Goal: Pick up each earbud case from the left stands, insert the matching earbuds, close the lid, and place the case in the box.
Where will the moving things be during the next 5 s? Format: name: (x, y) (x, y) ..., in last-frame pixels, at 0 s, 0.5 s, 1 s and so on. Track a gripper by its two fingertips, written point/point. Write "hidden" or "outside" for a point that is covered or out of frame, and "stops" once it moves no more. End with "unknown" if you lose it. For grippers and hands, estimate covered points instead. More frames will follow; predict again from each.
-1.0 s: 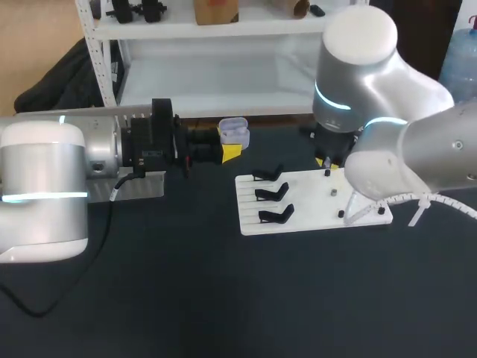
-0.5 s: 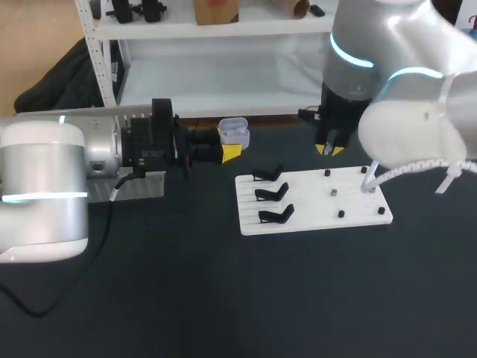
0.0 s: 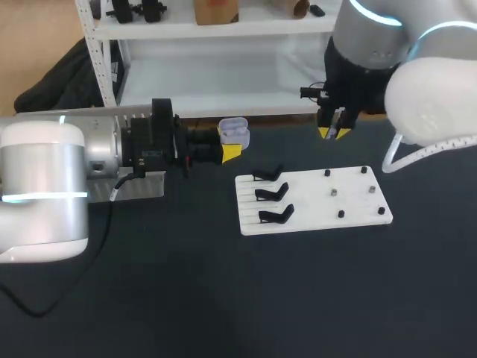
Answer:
lavender earbud: (332, 133) (310, 134) (281, 134) (259, 133) (238, 132) (230, 131) stops
robot's right gripper: (327, 134)/(336, 135) (314, 137)/(323, 136) (262, 127)/(271, 125) (231, 130)/(239, 127) (226, 131)/(234, 127) (224, 131)/(232, 128) (225, 130)/(231, 126) (226, 130)/(232, 125) (226, 133)/(233, 129) (225, 135)/(232, 131) (221, 136)/(233, 128)

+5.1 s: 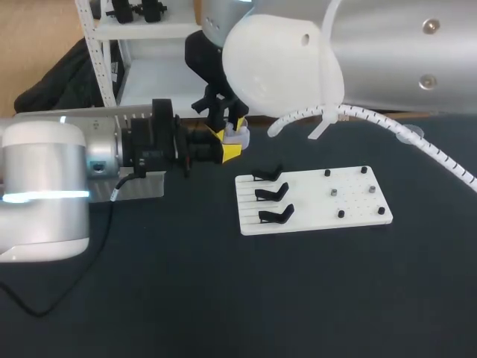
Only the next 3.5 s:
lavender earbud case: (235, 134) (236, 135) (236, 136) (235, 135) (235, 135) (235, 136) (233, 135) (183, 112)
robot's left gripper: (237, 139)/(240, 148) (238, 140)/(240, 148) (238, 140)/(240, 148) (237, 140)/(240, 148) (237, 140)/(240, 148) (237, 140)/(240, 148) (237, 140)/(240, 148) (193, 108)/(196, 117)
robot's right gripper: (221, 135)/(233, 128) (221, 135)/(234, 126) (222, 135)/(235, 126) (222, 99)/(237, 92) (239, 110)/(252, 105) (239, 117)/(255, 112) (247, 97)/(265, 93) (267, 118)/(313, 112)

